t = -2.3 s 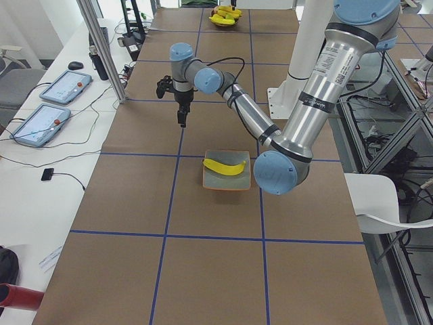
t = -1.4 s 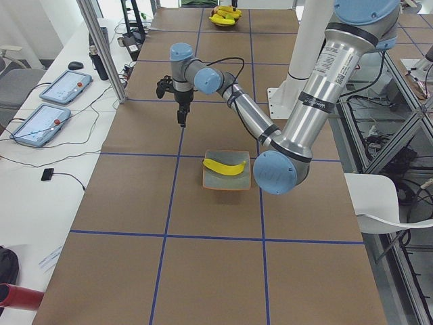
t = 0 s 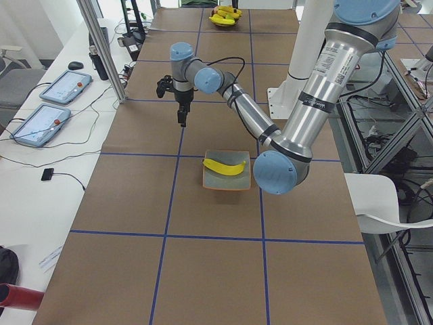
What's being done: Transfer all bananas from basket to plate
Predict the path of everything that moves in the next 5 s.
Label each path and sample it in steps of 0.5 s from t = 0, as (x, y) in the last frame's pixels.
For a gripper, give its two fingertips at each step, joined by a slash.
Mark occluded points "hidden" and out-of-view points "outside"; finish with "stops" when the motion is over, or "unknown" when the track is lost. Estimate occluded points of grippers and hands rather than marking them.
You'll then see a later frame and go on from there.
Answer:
long yellow banana: (229, 9) (228, 9) (227, 9) (227, 9) hidden hidden hidden hidden (197, 41) (199, 47) (202, 58)
robot's left gripper: (184, 126)/(188, 112) (183, 126)/(188, 112) (184, 126)/(188, 112) (183, 126)/(188, 112) (183, 127)/(188, 113) (183, 127)/(188, 113) (184, 123)/(188, 109) (184, 115)/(187, 101) (181, 107)/(184, 91) (182, 101)/(186, 83) (189, 91)/(191, 73)
robot's right gripper: (236, 11)/(237, 8) (236, 12)/(237, 8) (236, 12)/(237, 10) (234, 11)/(234, 9) (231, 8)/(232, 6) outside outside (193, 9)/(192, 7) (199, 33)/(197, 32) (211, 50)/(209, 48) (213, 63)/(212, 61)

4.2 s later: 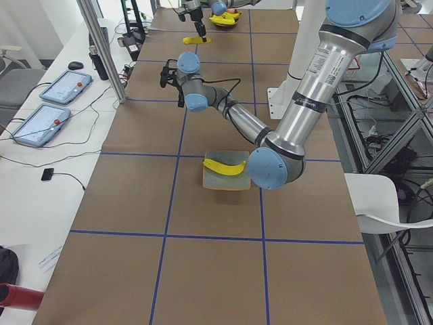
long yellow banana: (197, 41) (200, 52) (203, 63) (206, 67) (210, 70) (212, 73) stops
robot's left gripper: (181, 104)/(185, 87) (184, 97)/(187, 79) (193, 87)/(195, 70) (201, 85)/(203, 68) (202, 83)/(204, 66) (201, 83)/(202, 67) (201, 83)/(202, 66) (202, 82)/(203, 67) (202, 79)/(202, 70) stops
robot's right gripper: (206, 42)/(204, 40) (213, 56)/(212, 55) (213, 65)/(213, 64) (217, 69)/(217, 68) (220, 74)/(221, 73) (222, 75)/(222, 74) (224, 76)/(225, 75) stops

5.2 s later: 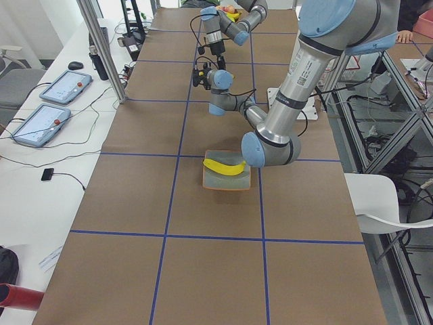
long yellow banana: (214, 74) (214, 74) (207, 78) (200, 83) (200, 115) (200, 147) (205, 159) (211, 166) (217, 173) (220, 172) (222, 172)
robot's left gripper: (203, 78)/(203, 71) (203, 78)/(203, 71) (200, 81)/(199, 74) (188, 87)/(188, 80) (186, 113)/(186, 107) (182, 148)/(184, 142) (186, 167)/(188, 161) (197, 173)/(199, 167) (201, 175)/(203, 169) (205, 174)/(206, 168) (206, 174)/(207, 169)
robot's right gripper: (226, 78)/(226, 76) (225, 77)/(226, 73) (214, 65)/(216, 62) (201, 46)/(205, 45) (194, 39)/(198, 37) stops

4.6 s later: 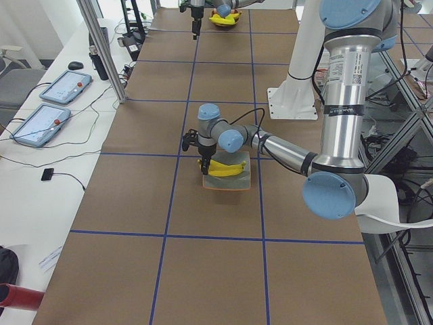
robot's left gripper: (205, 174)/(207, 168) (206, 175)/(207, 169) (204, 174)/(208, 160) (193, 166)/(197, 151) (183, 145)/(186, 130) (181, 133)/(184, 119) (182, 124)/(184, 110) (186, 122)/(188, 107) stops
robot's right gripper: (196, 40)/(199, 36) (196, 40)/(199, 36) (196, 40)/(198, 36) (194, 38)/(197, 34) (193, 28)/(195, 23) (198, 15)/(198, 9) (208, 8)/(208, 1) (214, 5)/outside (217, 7)/(219, 0) (220, 10)/(221, 3) (223, 12)/(224, 6)

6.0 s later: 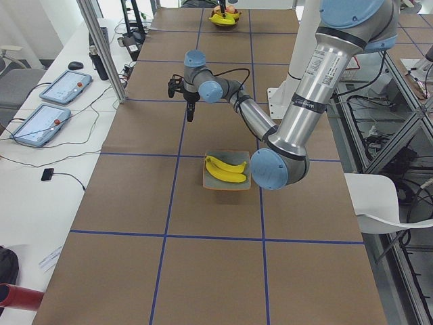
yellow banana: (229, 15) (229, 15) (229, 15) (228, 15) (227, 15) (227, 15) (227, 14) (228, 12) (225, 9) (215, 7) (204, 4)
yellow banana: (222, 21) (222, 21) (222, 21) (221, 22) (219, 28) (218, 31) stops
robot's right gripper: (225, 15)/(226, 8) (225, 15)/(226, 9) (225, 16)/(226, 10) (224, 16)/(225, 10) (224, 15)/(225, 12) (222, 15)/(222, 12) (222, 15)/(222, 12) (223, 13)/(223, 10) (223, 7)/(223, 4) (216, 2)/outside (198, 2)/outside

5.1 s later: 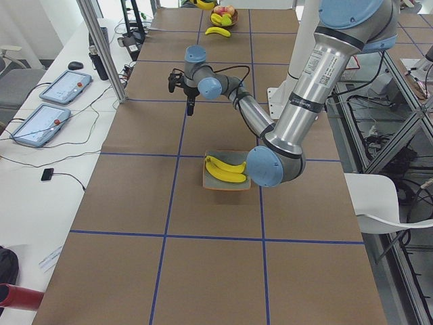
yellow banana: (203, 4) (199, 21) (195, 37) (194, 38) (193, 39) (193, 40) (193, 41) (195, 43) (197, 47) (200, 50) (202, 52)
yellow banana: (218, 31) (218, 31) (218, 31) (218, 31) (218, 31) (220, 27) (222, 24) stops
robot's left gripper: (190, 115)/(191, 100) (192, 105)/(193, 89) (199, 89)/(198, 72) (202, 82)/(203, 65) (204, 81)/(205, 64) (205, 81)/(205, 64) (205, 81)/(206, 64) (211, 70)/(212, 53) (212, 66)/(212, 48) (212, 67)/(213, 50) (214, 69)/(215, 53)
robot's right gripper: (196, 3)/(197, 1) (191, 23)/(193, 20) (193, 38)/(195, 36) (192, 39)/(194, 38) (192, 40)/(194, 39) (193, 42)/(194, 41) (192, 43)/(193, 41) (194, 47)/(195, 46) (199, 54)/(200, 53) stops

